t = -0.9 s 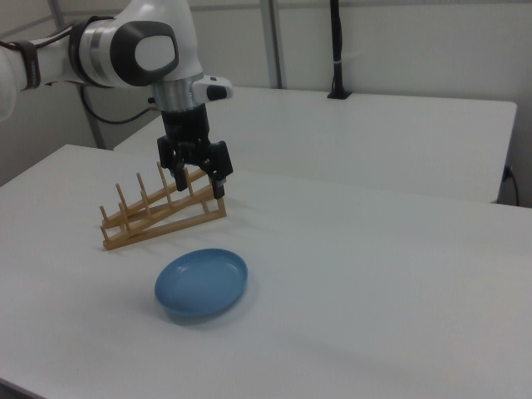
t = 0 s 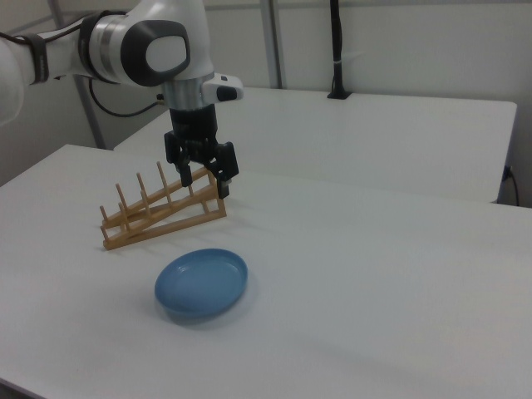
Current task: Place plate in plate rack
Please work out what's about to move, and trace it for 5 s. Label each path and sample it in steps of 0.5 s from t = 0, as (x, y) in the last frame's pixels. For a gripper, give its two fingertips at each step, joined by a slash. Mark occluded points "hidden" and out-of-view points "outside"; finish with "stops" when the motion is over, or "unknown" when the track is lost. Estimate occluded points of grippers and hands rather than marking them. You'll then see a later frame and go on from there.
blue plate: (201, 283) (201, 283) (201, 283) (201, 283) (201, 283) (200, 281) (203, 262) (209, 223) (212, 184) (179, 156) (149, 136)
gripper: (224, 196)/(191, 186) (233, 209)/(198, 200) (263, 257)/(223, 248) (258, 279)/(224, 273) (257, 283)/(234, 280) (248, 284)/(242, 283) (247, 281)/(242, 281) (252, 241)/(250, 241) (251, 167)/(248, 167) (205, 96)/(202, 97) (164, 106)/(162, 107)

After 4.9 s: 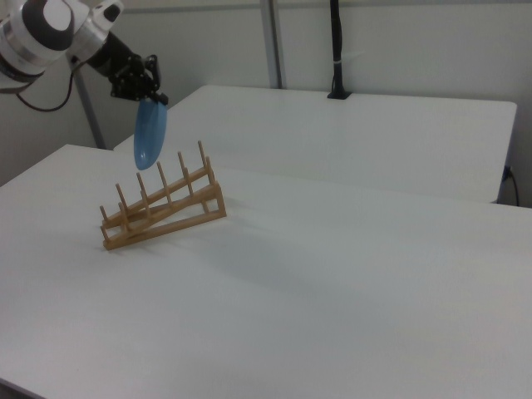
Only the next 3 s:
blue plate: (150, 133) (142, 150) (134, 167) (133, 179) (134, 186) stops
gripper: (167, 102)/(166, 103) (151, 126)/(149, 127) (140, 140)/(139, 141) (141, 151)/(140, 152) (148, 150)/(133, 164) (125, 150)/(98, 155) (143, 166)/(107, 166)

